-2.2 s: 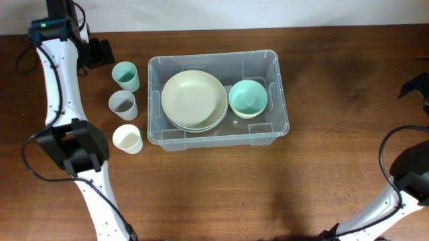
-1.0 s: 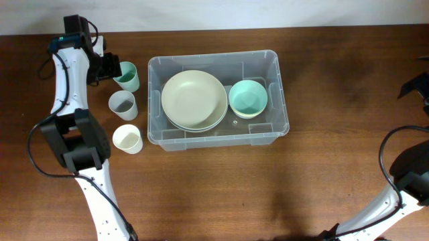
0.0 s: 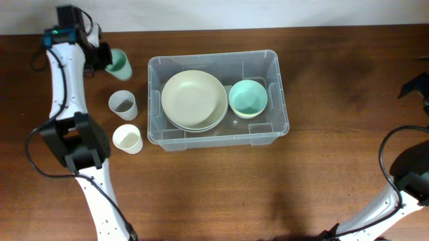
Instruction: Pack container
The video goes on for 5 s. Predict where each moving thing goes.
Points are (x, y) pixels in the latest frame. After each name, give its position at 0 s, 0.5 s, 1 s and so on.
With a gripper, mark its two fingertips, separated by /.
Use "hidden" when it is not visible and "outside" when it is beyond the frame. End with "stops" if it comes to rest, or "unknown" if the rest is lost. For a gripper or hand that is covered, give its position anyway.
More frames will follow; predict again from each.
green cup: (119, 64) (138, 21) (236, 76) (248, 110) (245, 116) (242, 119) stops
robot's left gripper: (107, 64)/(107, 64) (130, 22)/(130, 22) (226, 69)/(226, 69) (241, 99)/(241, 99) (237, 106)/(237, 106) (235, 109)/(236, 109) (232, 107)/(237, 110) (229, 79)/(246, 89) (152, 50)/(188, 56) (63, 80)/(96, 63) (92, 108)/(121, 93)

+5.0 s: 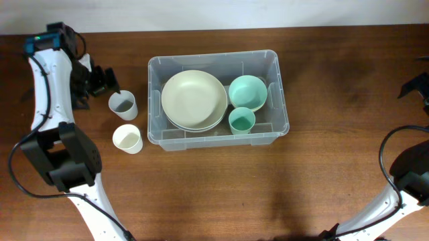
grey cup: (123, 105) (123, 105) (123, 106) (119, 83) (160, 63) (232, 89) (238, 105) (241, 111) (241, 115) stops
robot's left gripper: (92, 108)/(121, 93) (100, 117)/(125, 104) (113, 115)/(115, 113) (101, 94)/(101, 94) (167, 60)/(167, 60) (233, 90)/(234, 90) (233, 102)/(233, 103) (233, 105)/(233, 105) (230, 105)/(231, 106) (226, 102)/(234, 107) (168, 74)/(201, 83)

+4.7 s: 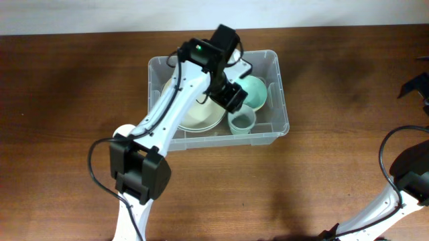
cream cup: (128, 139) (128, 139) (128, 139) (128, 139) (128, 139) (128, 140) (122, 135) (109, 60) (166, 71) (241, 107) (242, 116)
robot's left gripper: (217, 93)/(239, 107) (118, 80)/(156, 78) (76, 123)/(113, 105) (91, 147)/(125, 130) (99, 156)/(129, 139) (111, 151)/(120, 146) (115, 144)/(115, 144) (66, 65)/(66, 65) (208, 80)/(208, 80) (229, 104)/(229, 104) (222, 103)/(236, 107)

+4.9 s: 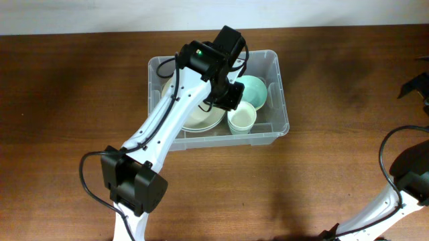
robot's left gripper: (226, 104)/(232, 106) (206, 103)/(238, 111) (159, 82)/(199, 90) (148, 97)/(191, 100) (148, 85)/(190, 93) (156, 76)/(191, 91) (110, 127)/(148, 132) (110, 146)/(148, 149) (111, 152)/(147, 152) (106, 154)/(143, 152) (106, 154)/(143, 152)

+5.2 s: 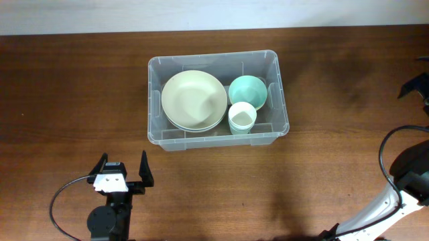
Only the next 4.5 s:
robot's right gripper: (401, 97)/(422, 126) (401, 97)/(422, 126) (392, 91)/(416, 118) (395, 44)/(428, 71) (373, 107)/(409, 129) (333, 134)/(374, 139) (321, 140)/(360, 143) (311, 140)/(348, 141) (297, 148)/(333, 142) (296, 149)/(332, 143)

